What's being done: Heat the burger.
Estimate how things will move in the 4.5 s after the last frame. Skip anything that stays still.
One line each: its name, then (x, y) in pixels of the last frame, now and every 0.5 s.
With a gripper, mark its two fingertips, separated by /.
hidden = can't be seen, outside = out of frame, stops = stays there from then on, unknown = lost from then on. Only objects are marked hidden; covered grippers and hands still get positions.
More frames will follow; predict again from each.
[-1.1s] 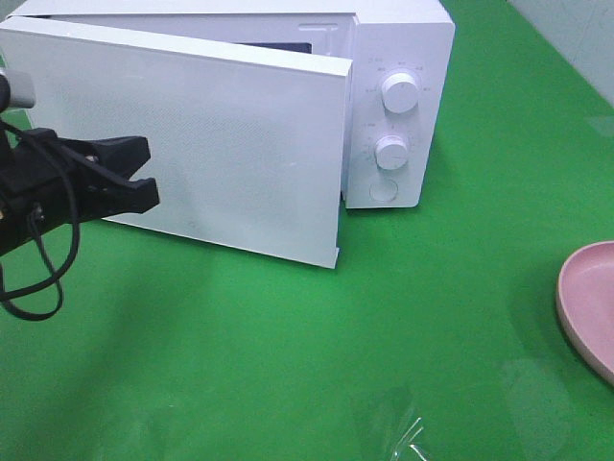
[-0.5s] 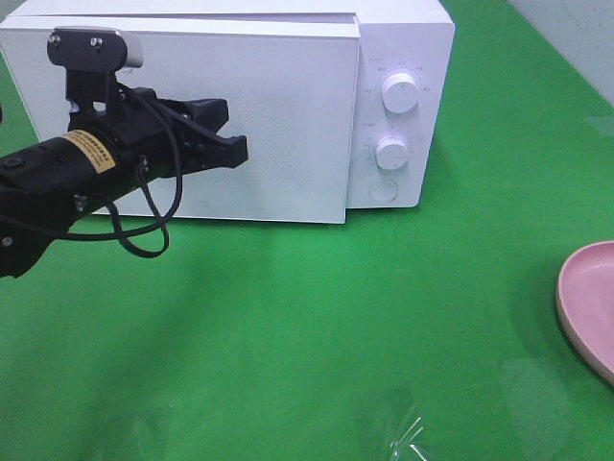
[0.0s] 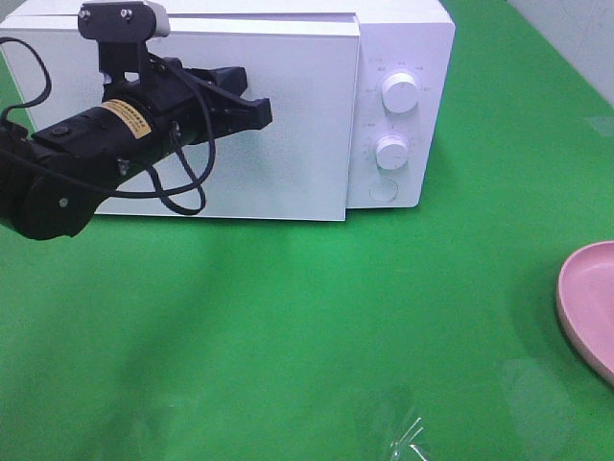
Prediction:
black robot gripper: (270, 112)/(245, 79) (308, 113)/(285, 77) (308, 183)/(307, 148) (309, 252)/(329, 220) (243, 284)/(258, 246) (150, 285)/(150, 234) (94, 285)/(84, 228) outside outside outside

